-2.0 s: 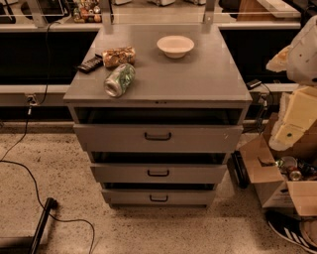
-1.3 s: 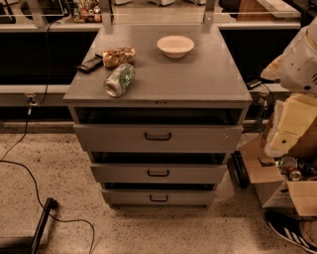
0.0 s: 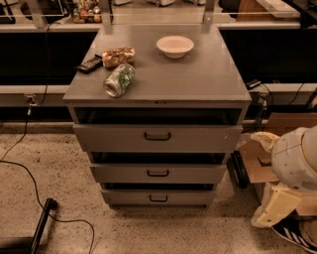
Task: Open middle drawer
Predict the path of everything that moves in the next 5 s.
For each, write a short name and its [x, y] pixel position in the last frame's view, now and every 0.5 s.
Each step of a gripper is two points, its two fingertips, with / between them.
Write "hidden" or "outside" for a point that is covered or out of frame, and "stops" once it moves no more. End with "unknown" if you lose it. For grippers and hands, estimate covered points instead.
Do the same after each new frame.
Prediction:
robot gripper: [251, 136]/[254, 224] [239, 152]/[245, 237] [222, 156]/[231, 235] [211, 181]/[219, 250] [209, 184]/[214, 250] [207, 184]/[211, 249] [204, 183]/[207, 245] [204, 182]/[205, 243] [205, 180]/[201, 238] [203, 179]/[199, 235] [200, 178]/[197, 233]

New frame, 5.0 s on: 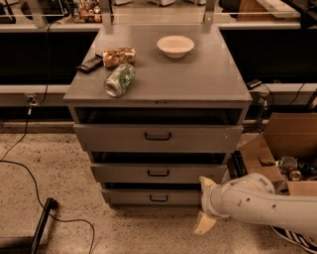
gray drawer with black handle: [158, 168] [158, 168] [158, 168] [158, 168] [158, 168] [158, 168] [158, 168] [158, 168] [158, 169] [158, 171] [158, 176]
robot gripper: [200, 178]/[197, 233] [195, 176]/[193, 229] [190, 173]/[189, 226] [187, 164]/[185, 213] [186, 159]/[184, 206] [187, 158]/[184, 203] [187, 156]/[183, 199] [188, 157]/[185, 194] [187, 161]/[184, 186] [188, 167]/[185, 194] [189, 171]/[186, 210]

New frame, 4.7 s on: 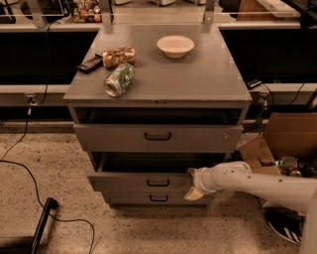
gray drawer with black handle: [158, 173] [158, 177] [158, 179] stops
robot gripper: [188, 170]/[186, 198] [190, 172]/[186, 216] [191, 172]/[187, 222] [188, 173]/[186, 222] [186, 174]/[185, 222] [183, 177]/[184, 219] [179, 183]/[181, 211] [178, 184]/[180, 213] [175, 186]/[179, 216] [178, 176]/[183, 223] [182, 169]/[186, 221]

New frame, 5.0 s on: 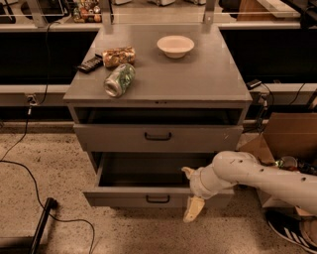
robot gripper: [182, 169]/[186, 221] [187, 165]/[188, 216] [190, 164]/[189, 214] [192, 167]/[191, 216] [192, 177]/[192, 219] [192, 186]/[193, 223] [190, 190]/[192, 231] [186, 196]/[190, 239] [183, 187]/[188, 231] [182, 175]/[187, 213] [186, 173]/[187, 190]

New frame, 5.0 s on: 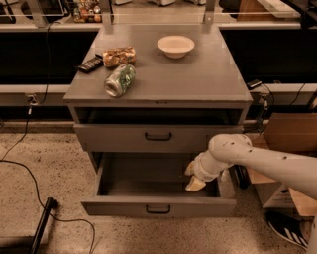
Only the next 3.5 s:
gray drawer with black handle: [158, 185] [158, 185] [158, 185] [158, 187] [158, 193] [158, 197] stops
robot gripper: [186, 173]/[187, 190] [189, 179]/[189, 187] [190, 186]/[190, 191] [190, 195]/[191, 200] [190, 206]/[192, 211] [190, 216]/[192, 221] [191, 215]/[193, 220] [193, 212]/[194, 217]

